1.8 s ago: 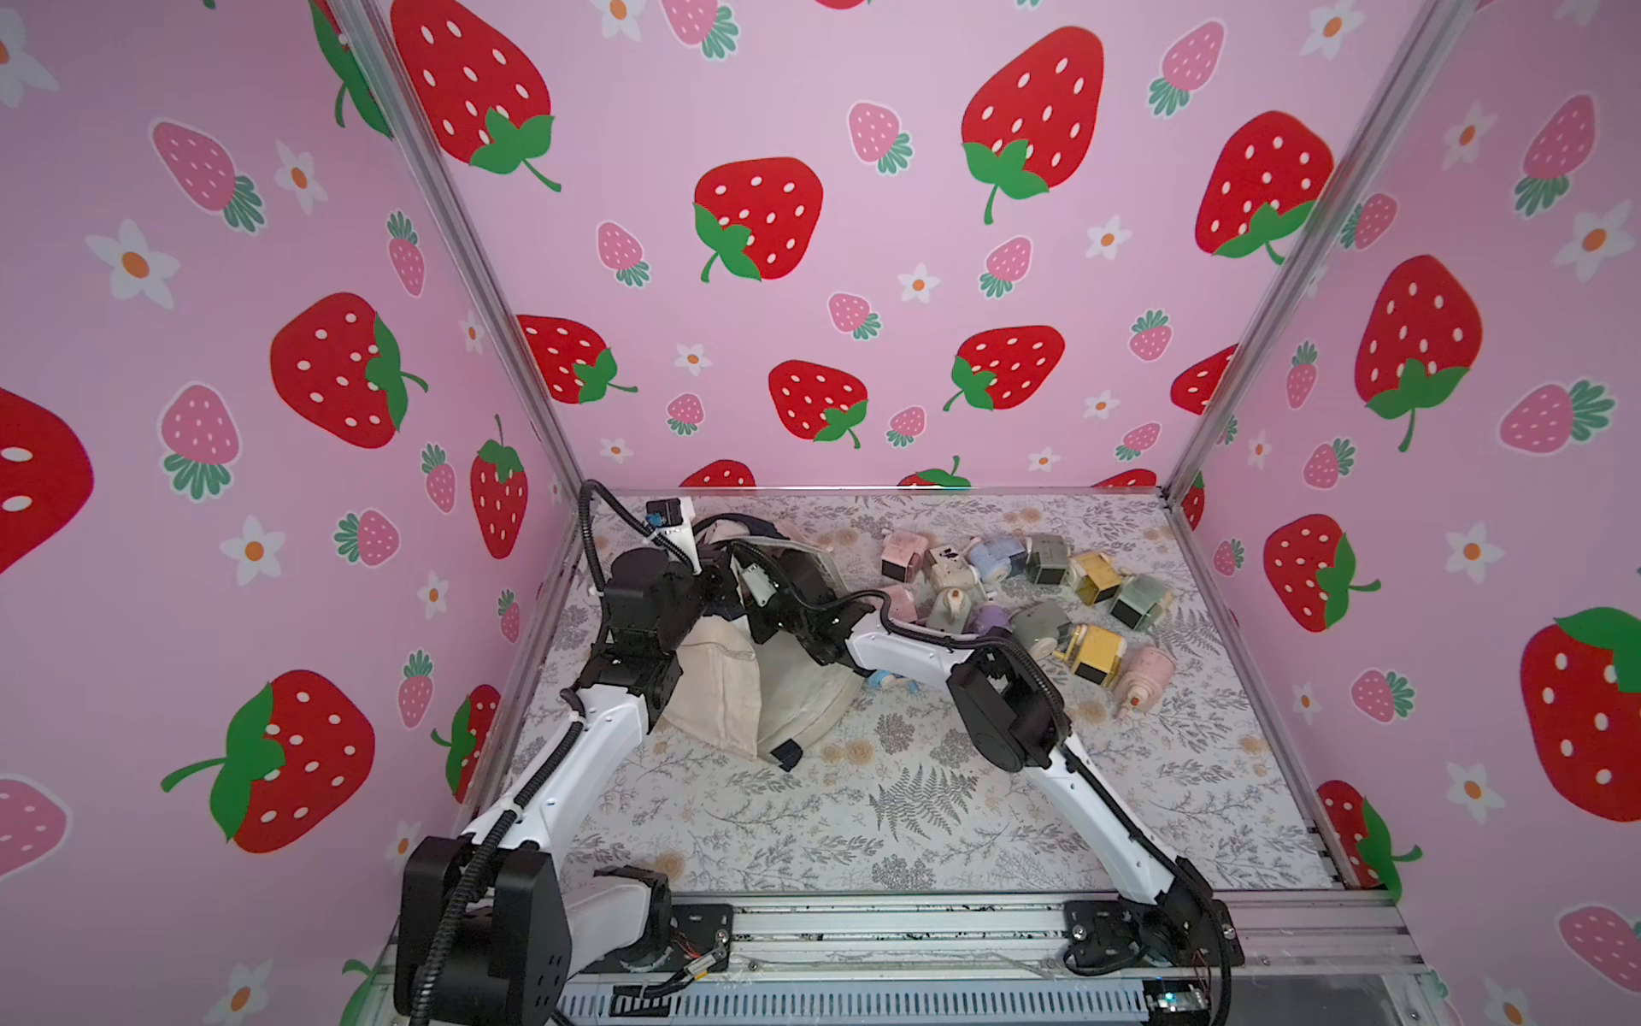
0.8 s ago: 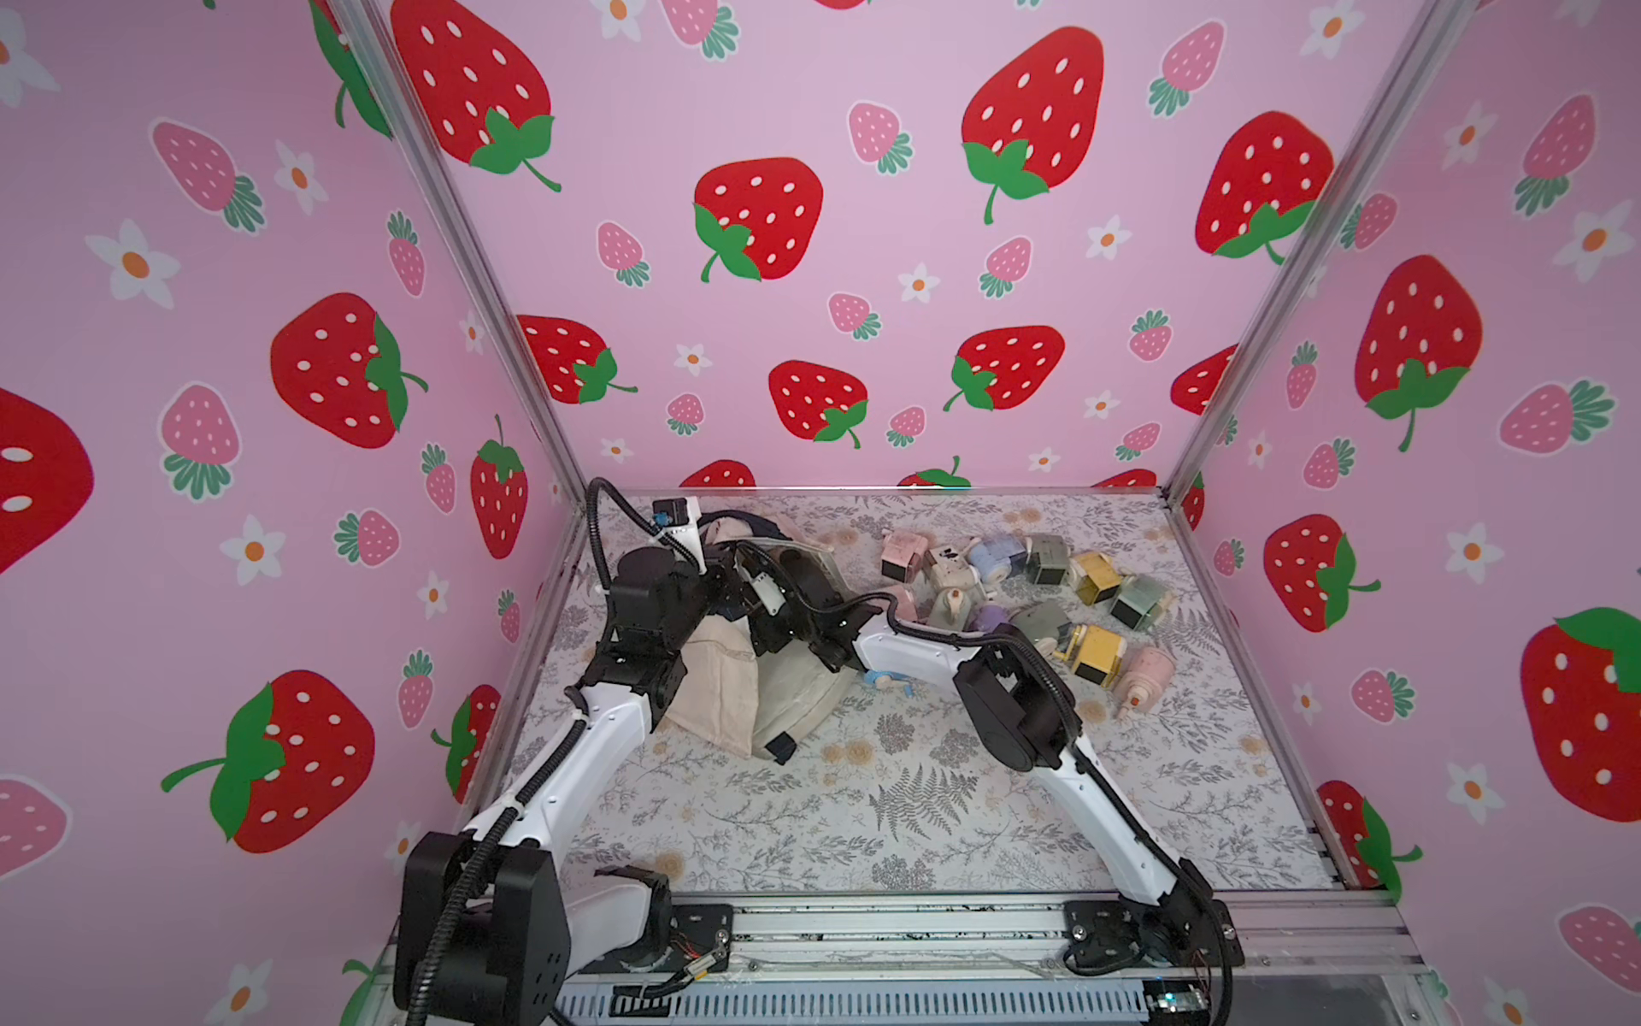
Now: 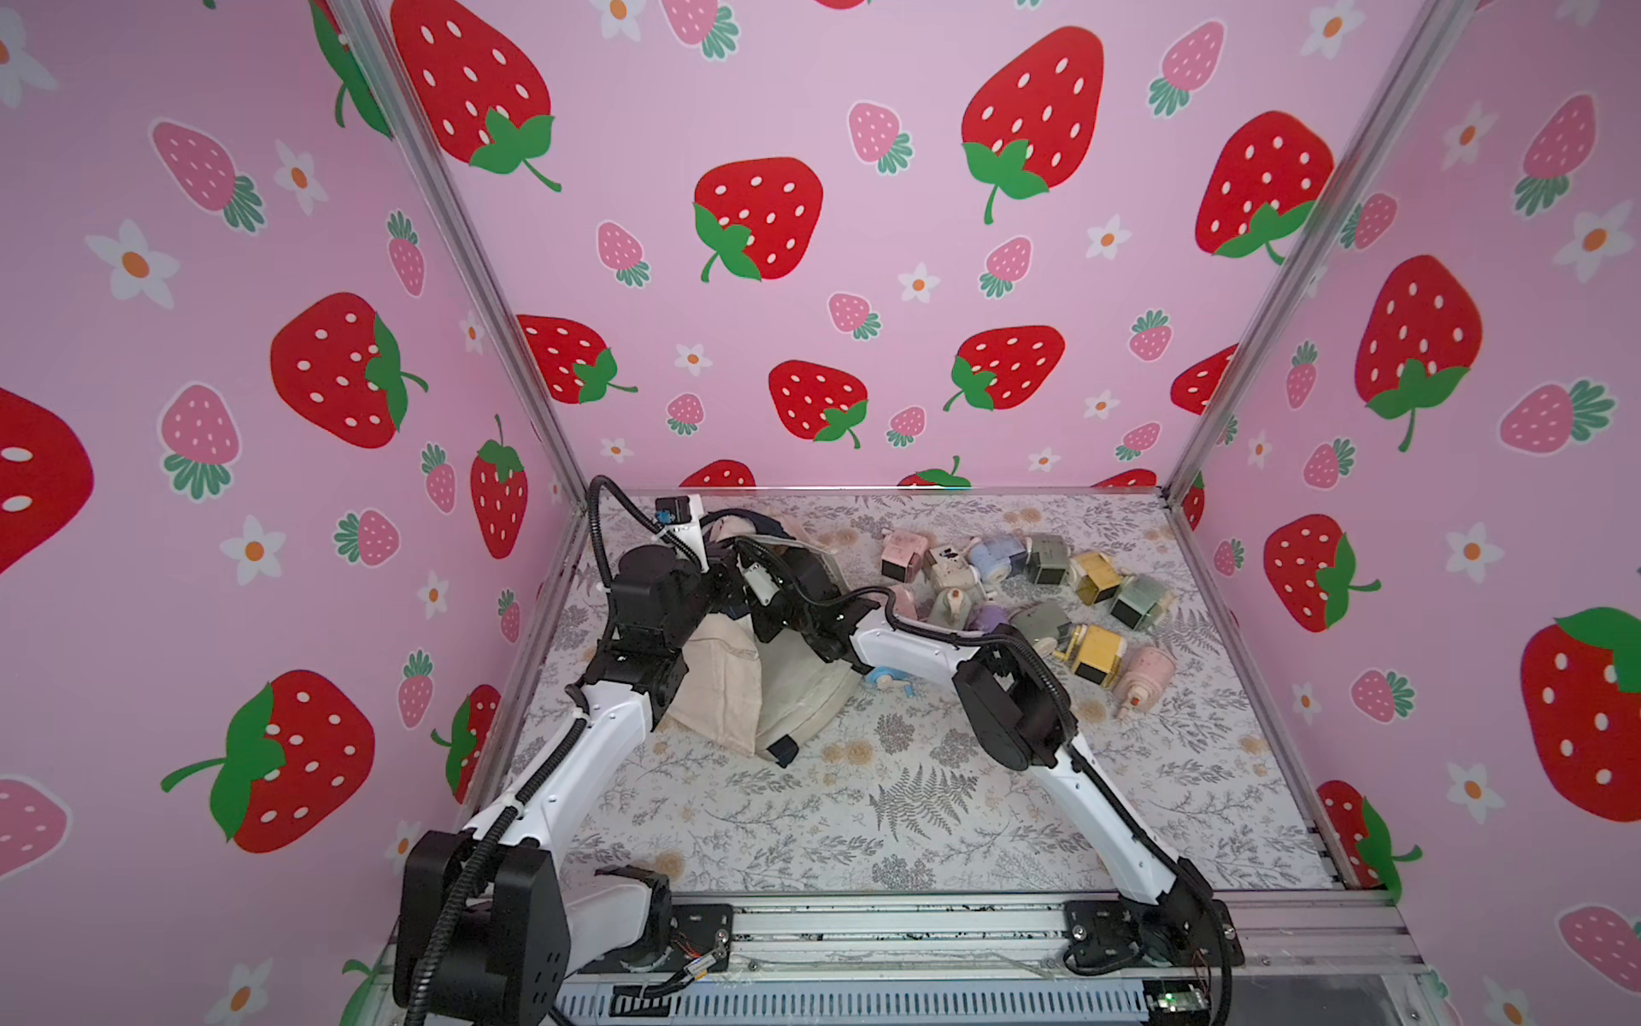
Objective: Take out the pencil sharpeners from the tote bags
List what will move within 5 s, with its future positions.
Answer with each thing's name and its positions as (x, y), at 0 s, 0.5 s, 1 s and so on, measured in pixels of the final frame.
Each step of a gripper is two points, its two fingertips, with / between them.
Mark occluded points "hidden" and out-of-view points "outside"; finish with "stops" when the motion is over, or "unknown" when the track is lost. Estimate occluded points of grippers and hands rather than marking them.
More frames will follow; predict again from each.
pink boxy pencil sharpener: hidden hidden hidden hidden (814, 686) (895, 711) (940, 693) (944, 683) hidden hidden hidden
robot's right gripper: (721, 612)/(760, 582) (734, 615)/(766, 592) (745, 634)/(772, 612) (756, 669)/(781, 643) (796, 693)/(820, 662) (884, 708)/(914, 679) (926, 686)/(960, 666) (928, 681)/(961, 665) (915, 682)/(956, 660) (907, 666)/(950, 641) (833, 687)/(870, 650)

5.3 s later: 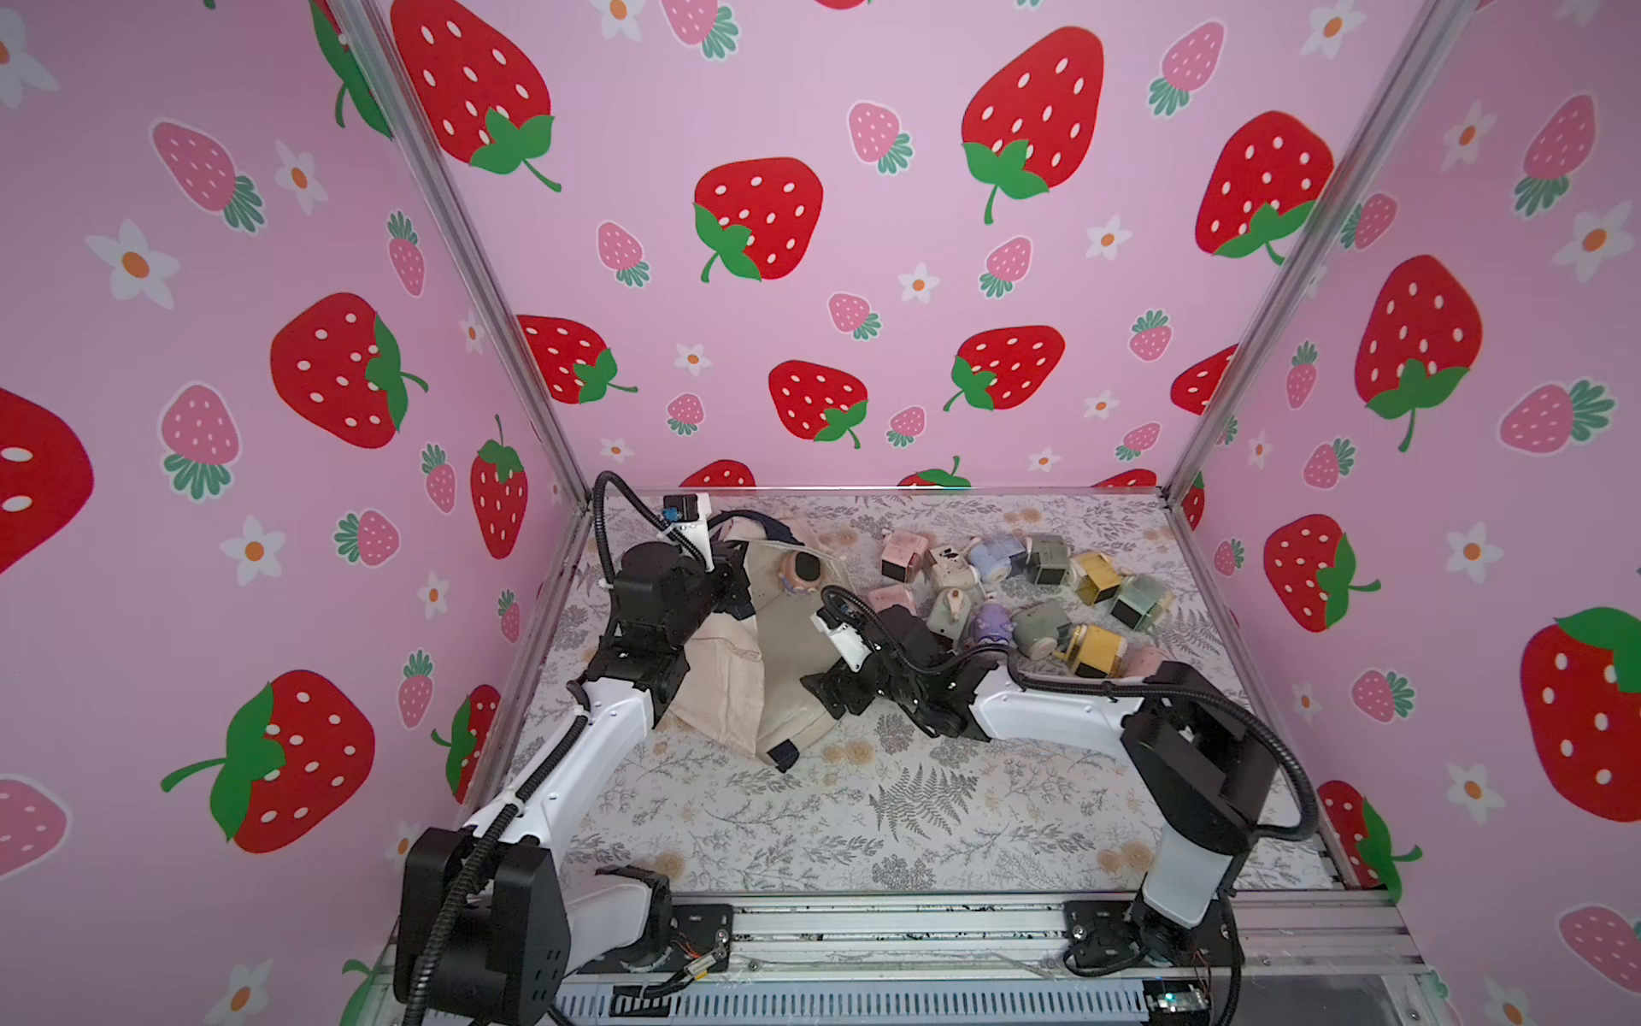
pink round pencil sharpener: (797, 567) (797, 567) (793, 567) (774, 565) (770, 563) (771, 562) (769, 557) (765, 548) (774, 550) (785, 553) (792, 554)
robot's right gripper: (803, 678)/(840, 645) (773, 648)/(815, 623) (773, 609)/(818, 591) (765, 588)/(810, 573) (768, 579)/(803, 571) (776, 580)/(796, 575) (773, 590)/(811, 580) (754, 565)/(796, 560) (757, 560)/(785, 559) (785, 583)/(810, 580) (775, 569)/(817, 565)

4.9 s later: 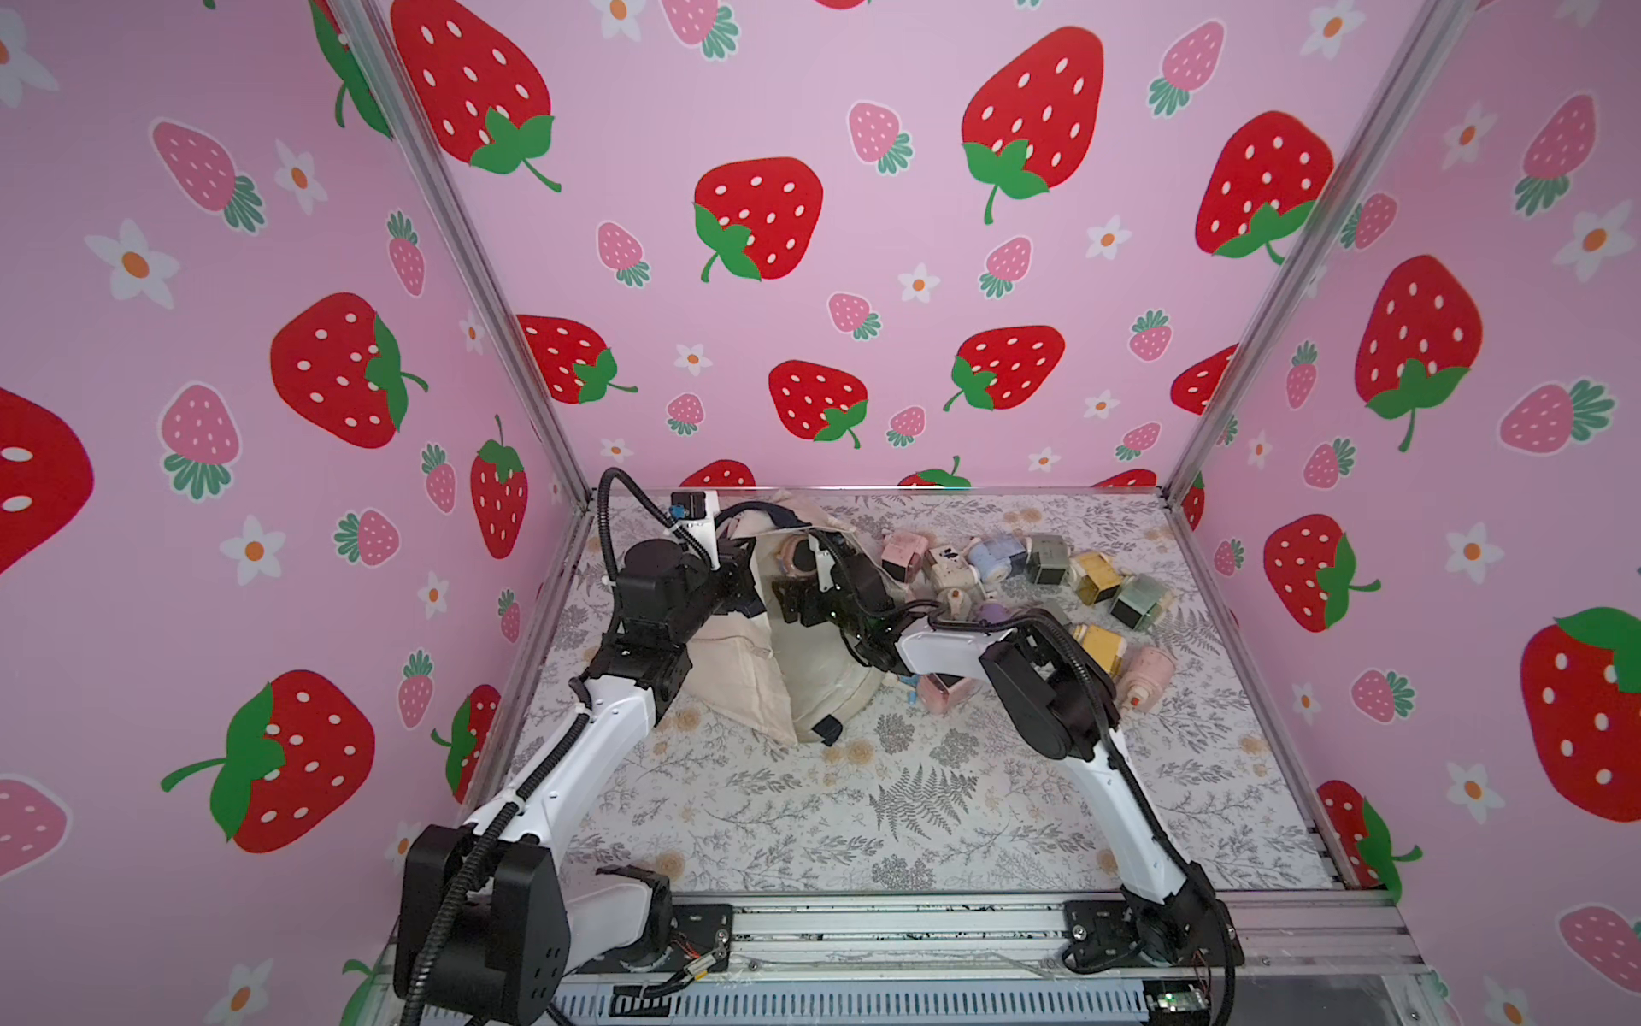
pink round pencil sharpener: (795, 557) (777, 541) (773, 536) (782, 544) (799, 563) (794, 591) (807, 618) (898, 634) (1013, 659) (1009, 683) (996, 687)
robot's right gripper: (779, 579)/(820, 573) (768, 543)/(807, 544) (765, 543)/(807, 539) (779, 550)/(805, 547) (796, 572)/(822, 566) (788, 599)/(811, 591) (797, 630)/(819, 614) (893, 653)/(920, 633) (1020, 671)/(1057, 669) (1000, 701)/(1037, 699) (976, 701)/(1022, 696)

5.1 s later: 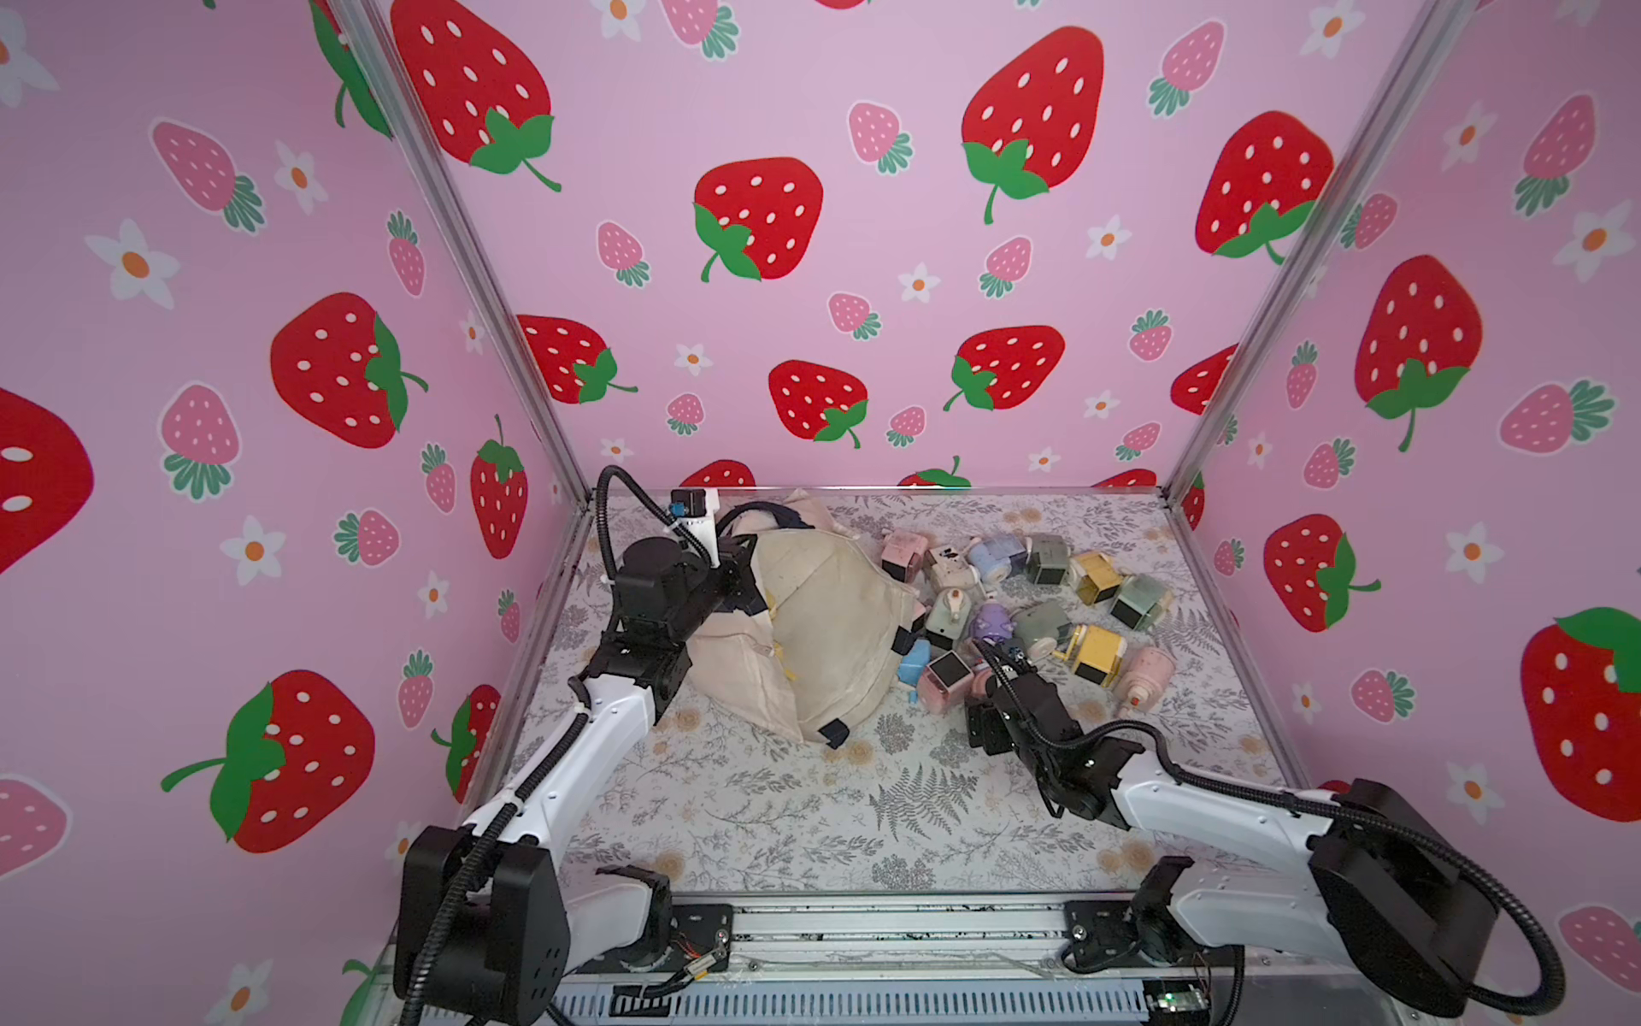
beige canvas tote bag: (792, 626) (792, 626) (792, 626) (791, 626) (781, 635) (767, 652) (769, 652) (772, 646) stops
robot's right gripper: (968, 697)/(1020, 691) (962, 681)/(1020, 672) (904, 635)/(958, 615) (869, 580)/(902, 562) (836, 622)/(836, 622) (807, 693)/(822, 661) (815, 717)/(833, 670) (753, 725)/(773, 693) (737, 682)/(768, 655) (704, 665)/(737, 634) (700, 663)/(740, 632)

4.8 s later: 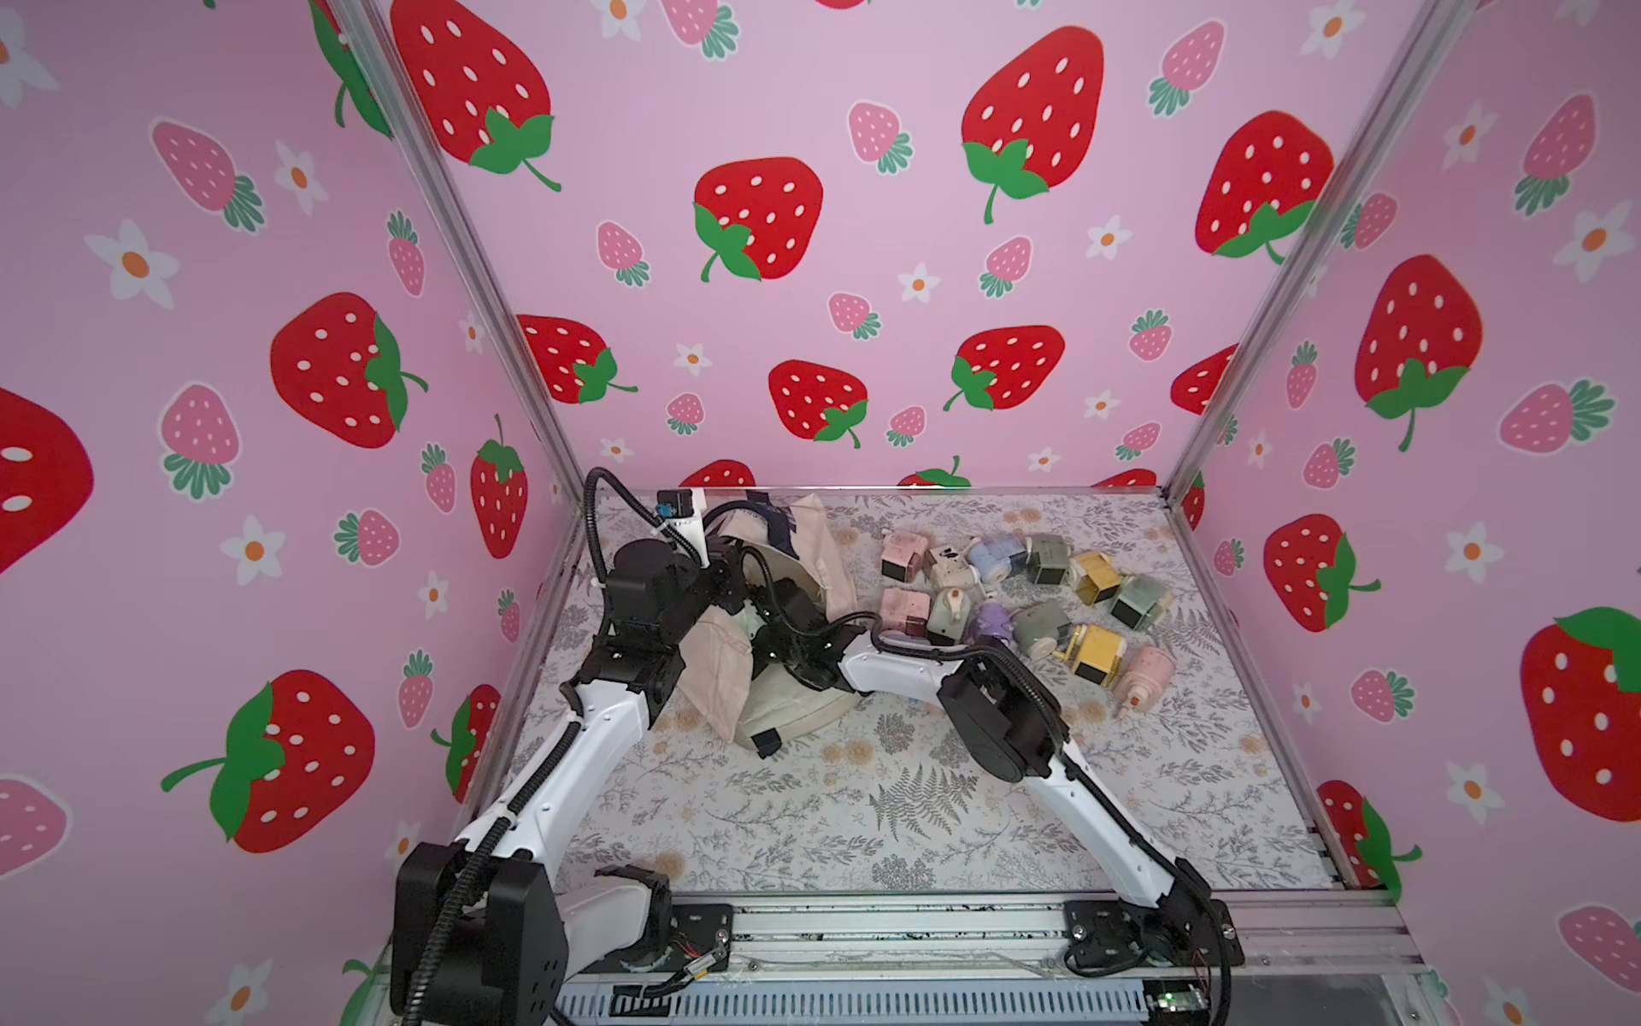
yellow pencil sharpener: hidden (756, 634) (763, 646) (769, 659) (768, 659) (761, 644) (759, 641) (755, 639) (756, 657) (779, 678) (879, 693)
robot's right gripper: (696, 660)/(733, 631) (723, 652)/(769, 623) (727, 649)/(773, 621) (751, 675)/(794, 645) (749, 683)/(792, 651) (730, 669)/(773, 638) (753, 671)/(803, 647) (725, 662)/(771, 634) (732, 662)/(774, 635) (750, 711)/(783, 671) (811, 746)/(843, 697)

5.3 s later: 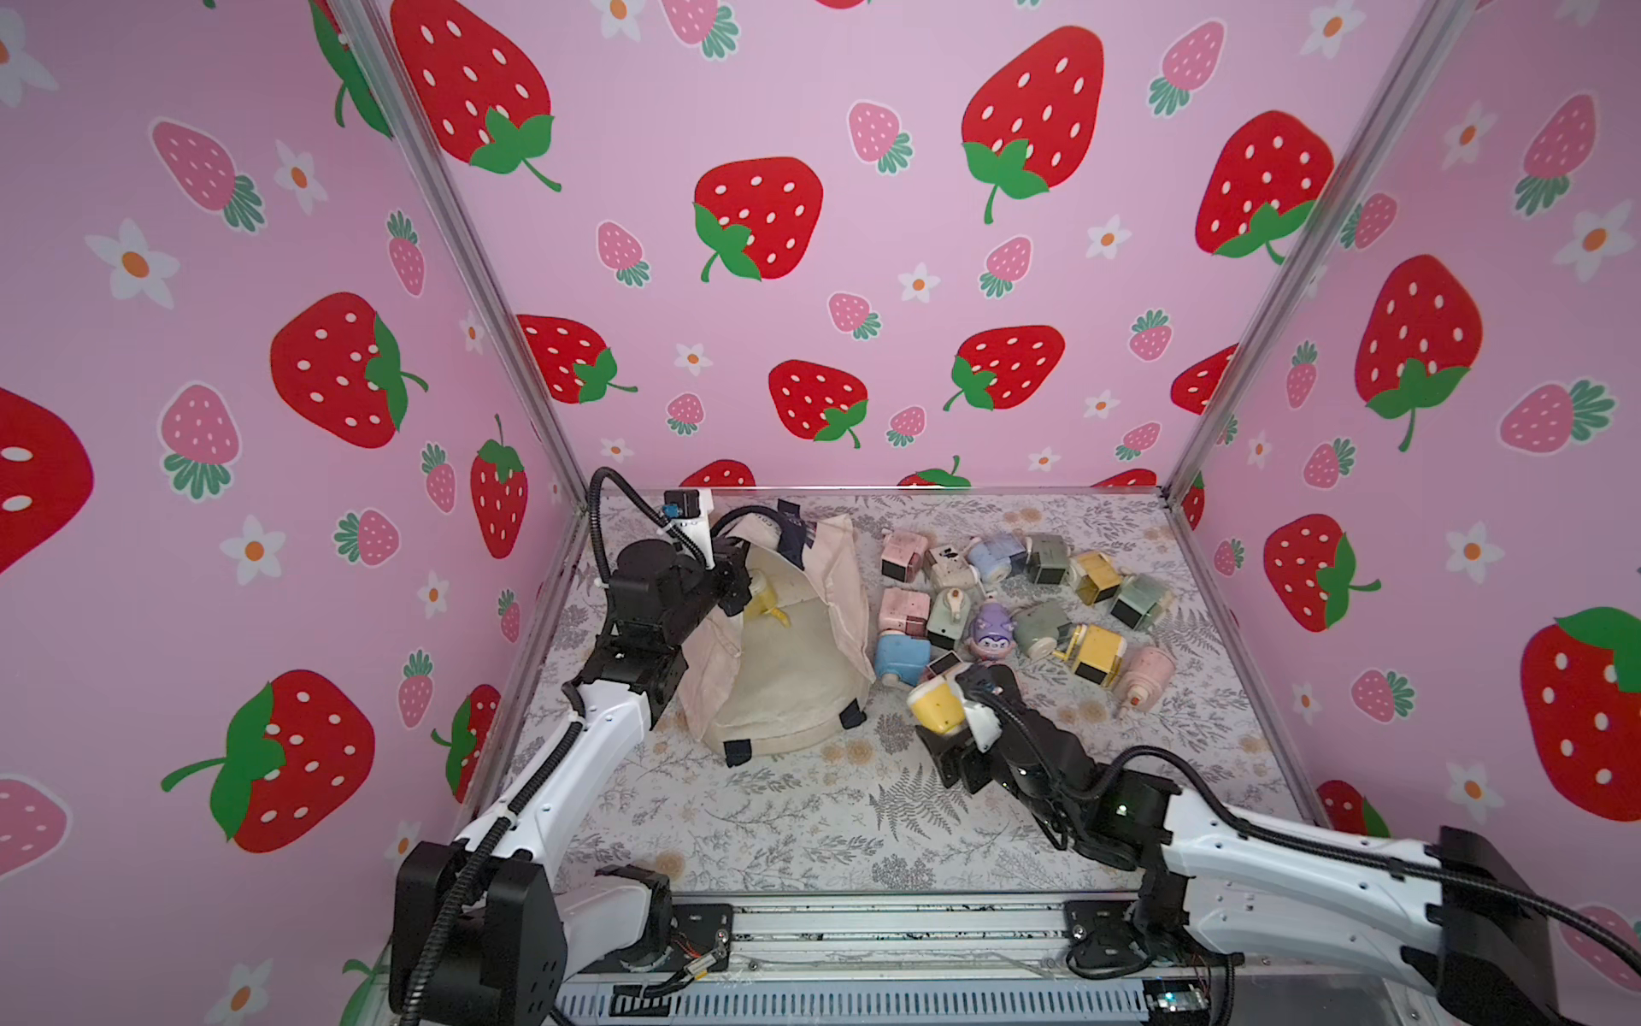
yellow pencil sharpener: (938, 703) hidden hidden hidden (1054, 695) stops
robot's right gripper: (920, 723)/(970, 693) (1052, 715)/(1115, 723) (1035, 712)/(1094, 721) (1020, 692)/(1082, 701) (870, 686)/(929, 657) (763, 705)/(806, 670) (749, 649)/(794, 621) (724, 612)/(766, 582) (757, 590)/(806, 572) (723, 599)/(766, 571) (716, 589)/(761, 567)

